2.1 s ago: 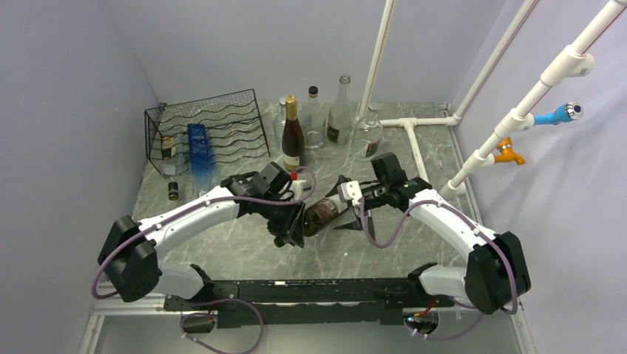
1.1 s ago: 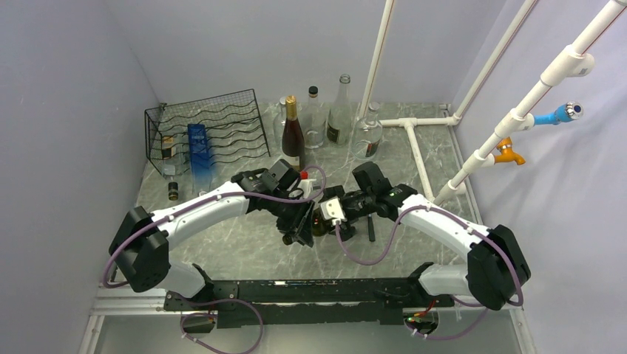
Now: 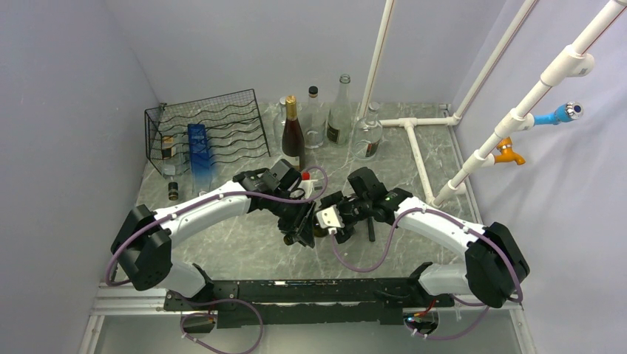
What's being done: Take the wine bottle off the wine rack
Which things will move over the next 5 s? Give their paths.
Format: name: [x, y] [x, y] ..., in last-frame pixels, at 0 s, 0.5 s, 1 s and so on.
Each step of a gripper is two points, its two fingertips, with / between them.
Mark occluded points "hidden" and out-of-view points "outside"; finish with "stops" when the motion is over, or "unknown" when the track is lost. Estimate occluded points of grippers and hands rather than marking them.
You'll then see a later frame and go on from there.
dark green wine bottle: [328, 218] [329, 218] [329, 218] [331, 218] [334, 216] [338, 210] [339, 205] stops
robot's left gripper: [308, 244]/[314, 246] [308, 244]/[314, 246] [308, 241]/[321, 244] [303, 234]/[317, 240] [296, 217]/[309, 229] [282, 195]/[298, 214] [286, 184]/[301, 209] [298, 176]/[312, 201] [305, 174]/[317, 199] [311, 173]/[323, 197] [317, 171]/[327, 190]
robot's right gripper: [328, 232]/[319, 209] [328, 232]/[319, 209] [329, 236]/[320, 213] [331, 236]/[322, 212] [332, 234]/[324, 211] [332, 227]/[327, 203] [330, 219]/[327, 196] stops

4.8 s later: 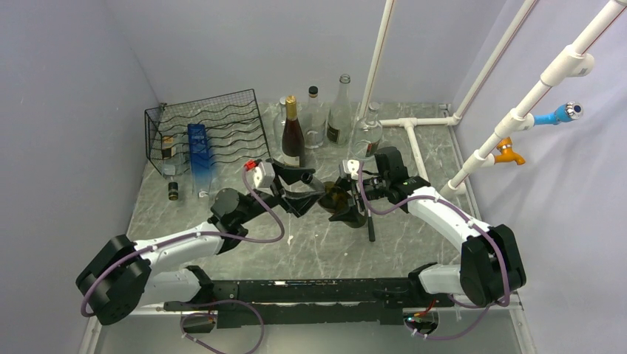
dark green wine bottle: [340, 202] [340, 202] [340, 202] [337, 204] [334, 205] [330, 201] [328, 189] [327, 175] [321, 160] [320, 149] [319, 144]
robot's left gripper: [315, 171]/[325, 192] [321, 172]/[328, 186] [323, 175]/[328, 187] [325, 177]/[328, 184] [326, 174]/[329, 181] [323, 172]/[327, 179] [325, 158]/[330, 165] [334, 146]/[339, 152] [324, 128]/[330, 133] [325, 118]/[332, 123] [326, 113]/[333, 118]
robot's right gripper: [329, 218]/[326, 195] [329, 218]/[326, 195] [329, 217]/[326, 195] [329, 217]/[326, 194] [329, 217]/[326, 194] [330, 217]/[326, 189] [335, 208]/[333, 179] [338, 200]/[340, 172] stops

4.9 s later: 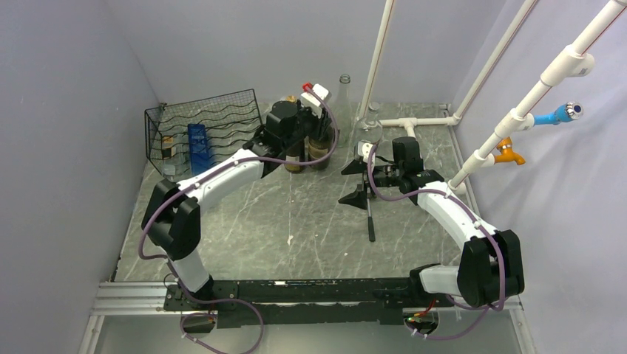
robot's left gripper: [326, 114]/[333, 118] [326, 113]/[333, 117] [325, 113]/[332, 117] [325, 113]/[331, 117] [323, 113]/[331, 117] [320, 105]/[334, 113] [318, 99]/[338, 110] [316, 92]/[340, 106] [315, 91]/[339, 108] [306, 92]/[331, 109] [278, 113]/[305, 129]

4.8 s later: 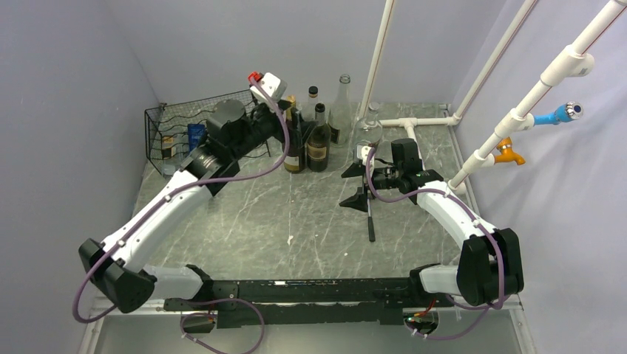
robot's left gripper: [292, 104]/[317, 121] [249, 127]/[279, 140] [225, 148]/[257, 157] [205, 162]/[238, 165] [194, 168]/[224, 164] [190, 166]/[217, 160] [189, 167]/[216, 160] [189, 170]/[216, 165] [190, 171]/[215, 166] stops

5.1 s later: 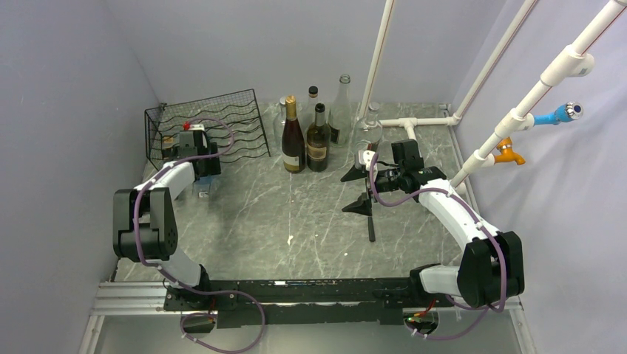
blue square bottle: [201, 158] [201, 158] [201, 158] [201, 158] [201, 158] [201, 158] [201, 158] [201, 163] [202, 168] [203, 172] [205, 177]
robot's left gripper: [189, 173]/[213, 170] [191, 172]/[215, 171] [191, 176]/[215, 176] [191, 176]/[213, 175] [191, 176]/[213, 175] [192, 177]/[210, 176] [192, 177]/[210, 177] [193, 182]/[211, 181] [193, 189]/[211, 188] [195, 193]/[213, 191] [196, 200]/[215, 197]

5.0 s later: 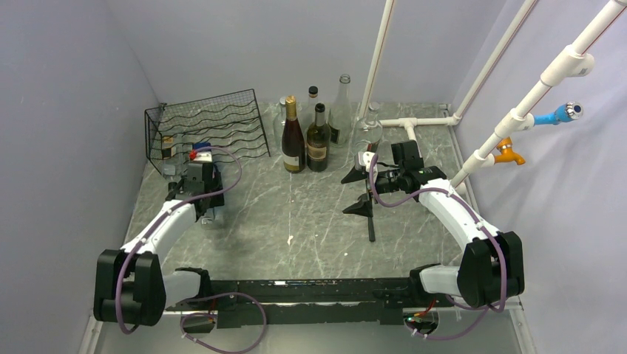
blue square bottle: [205, 178] [213, 182] [221, 186] [228, 190] [234, 194] [242, 198] [253, 200] [266, 206] [282, 214] [297, 220] [304, 221]
robot's left gripper: [197, 200]/[215, 198] [204, 203]/[223, 200] [213, 206]/[231, 204] [218, 210]/[236, 208] [224, 215]/[242, 213] [232, 220]/[249, 218] [241, 221]/[258, 220] [251, 226]/[267, 225] [265, 233]/[280, 233] [281, 238]/[295, 237] [292, 236]/[306, 235]
robot's right gripper: [343, 211]/[341, 182] [343, 211]/[341, 182] [343, 211]/[341, 182] [343, 211]/[341, 182] [343, 211]/[341, 182] [343, 210]/[341, 182] [343, 211]/[341, 182] [343, 211]/[340, 182] [342, 214]/[338, 184] [332, 232]/[323, 201] [326, 236]/[316, 205]

